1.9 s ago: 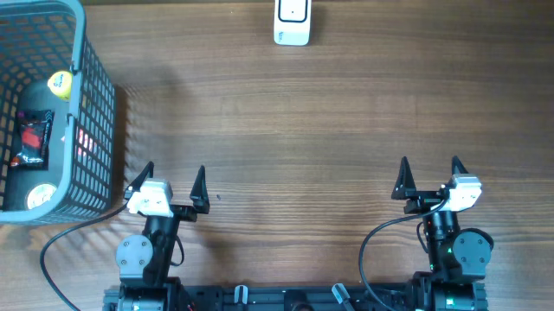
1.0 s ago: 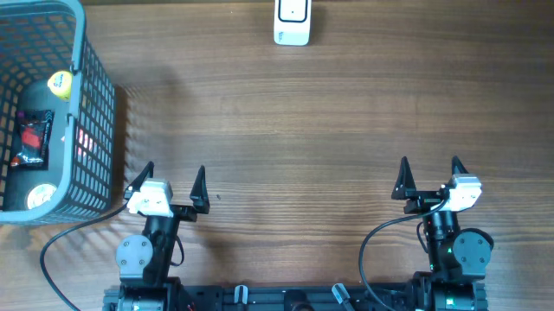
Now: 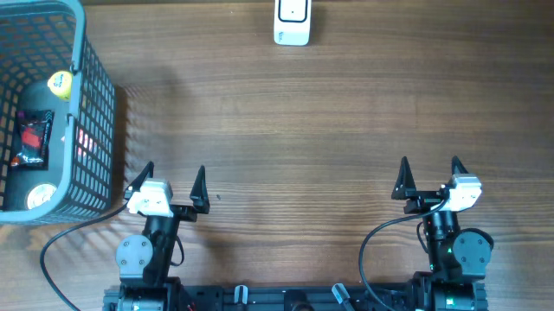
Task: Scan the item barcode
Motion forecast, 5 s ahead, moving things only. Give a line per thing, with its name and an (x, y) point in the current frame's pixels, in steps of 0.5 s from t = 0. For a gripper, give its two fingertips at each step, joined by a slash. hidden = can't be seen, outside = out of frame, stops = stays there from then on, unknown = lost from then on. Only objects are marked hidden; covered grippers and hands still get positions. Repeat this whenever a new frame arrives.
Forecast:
robot's right gripper: (405, 158)/(452, 157) (405, 158)/(452, 157) (405, 158)/(452, 157) (405, 158)/(452, 157) (405, 158)/(452, 157) (408, 158)/(459, 157) (407, 157)/(456, 157) (405, 157)/(449, 159) (405, 157)/(445, 162) (403, 158)/(442, 164) (385, 161)/(426, 154)

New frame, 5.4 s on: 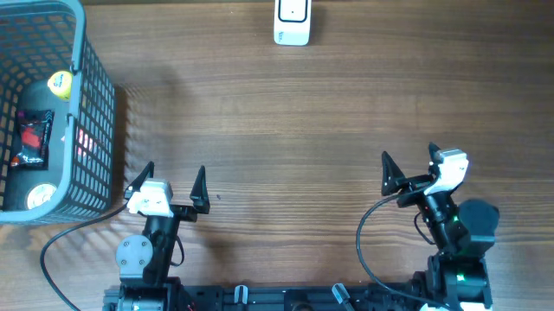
robot's left gripper: (154, 163)/(200, 166) (154, 163)/(200, 166) (146, 146)/(194, 149) (149, 123)/(197, 127) (139, 94)/(192, 101) (97, 71)/(156, 65) outside/(6, 37) outside/(10, 56) (15, 106)/(45, 69) (48, 101)/(78, 71) (52, 97)/(87, 73)
robot's right gripper: (385, 153)/(428, 145) (387, 158)/(430, 152) (388, 159)/(431, 154) (387, 159)/(431, 154) (387, 160)/(430, 155) (387, 160)/(430, 155) stops

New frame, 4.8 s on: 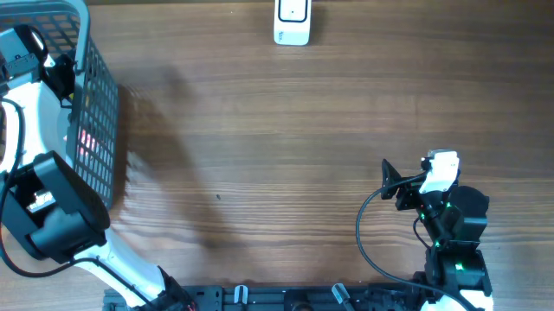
small yellow bottle: (68, 90) hidden hidden hidden hidden hidden (69, 92) (69, 92) hidden (70, 88) (54, 69)
robot's left gripper: (52, 92)/(86, 67) (57, 99)/(88, 77) (64, 103)/(93, 82) (65, 99)/(89, 82) (63, 97)/(88, 78) (68, 107)/(88, 83) (58, 97)/(79, 70) (58, 98)/(80, 71) (66, 97)/(80, 81) (64, 96)/(78, 80) (30, 70)/(46, 51)

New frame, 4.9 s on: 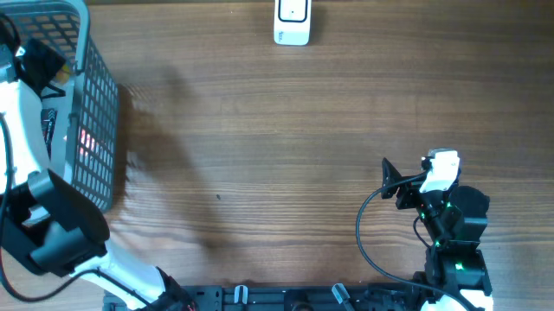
small yellow bottle: (57, 72) (43, 60) (93, 32) (132, 19) (180, 45) (188, 65) (197, 85) stops
robot's left gripper: (35, 73)/(51, 55) (17, 58)/(35, 37) (66, 27)/(88, 10) (105, 6)/outside (171, 50)/(191, 41) (183, 73)/(203, 64) (189, 87)/(209, 79) (182, 82)/(210, 70) (153, 21)/(195, 4) outside (31, 119)/(60, 84)

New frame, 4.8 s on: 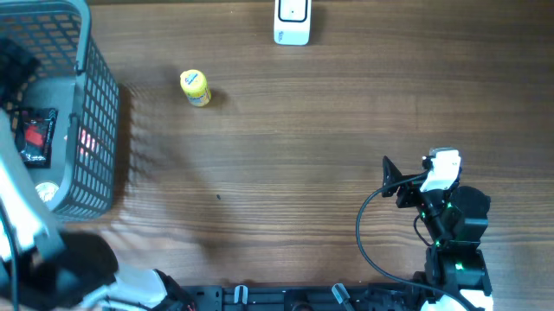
red and white tissue pack: (83, 141) (87, 138) (90, 136) (82, 124) (54, 92) (85, 84) (159, 99) (234, 114) (248, 117) stops
robot's left gripper: outside/(25, 61) (63, 133)/(90, 100) (85, 146)/(103, 123) (88, 137)/(97, 127) (36, 96)/(45, 83) (33, 38)/(53, 21) (240, 53)/(252, 50) (245, 108)/(259, 106) (227, 70)/(265, 65) outside (30, 160)/(54, 118)

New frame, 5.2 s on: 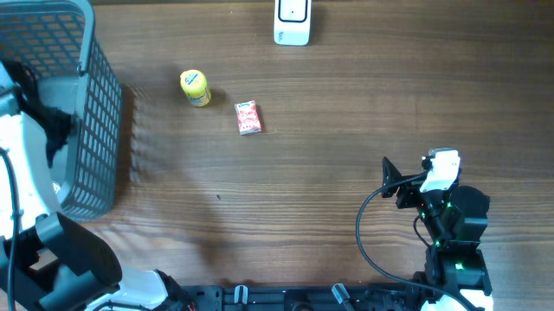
green can with silver lid: (46, 196) (46, 196) (46, 196) (46, 196) hidden hidden hidden hidden (50, 155) (54, 129) (43, 122)
robot's left gripper: (36, 175)/(60, 135) (32, 191)/(65, 157) (19, 197)/(58, 169) (29, 205)/(71, 183) (38, 212)/(79, 192) (45, 211)/(75, 196) (45, 205)/(72, 191) (48, 196)/(74, 179) (44, 156)/(73, 143) (34, 127)/(65, 115) (23, 118)/(54, 106)

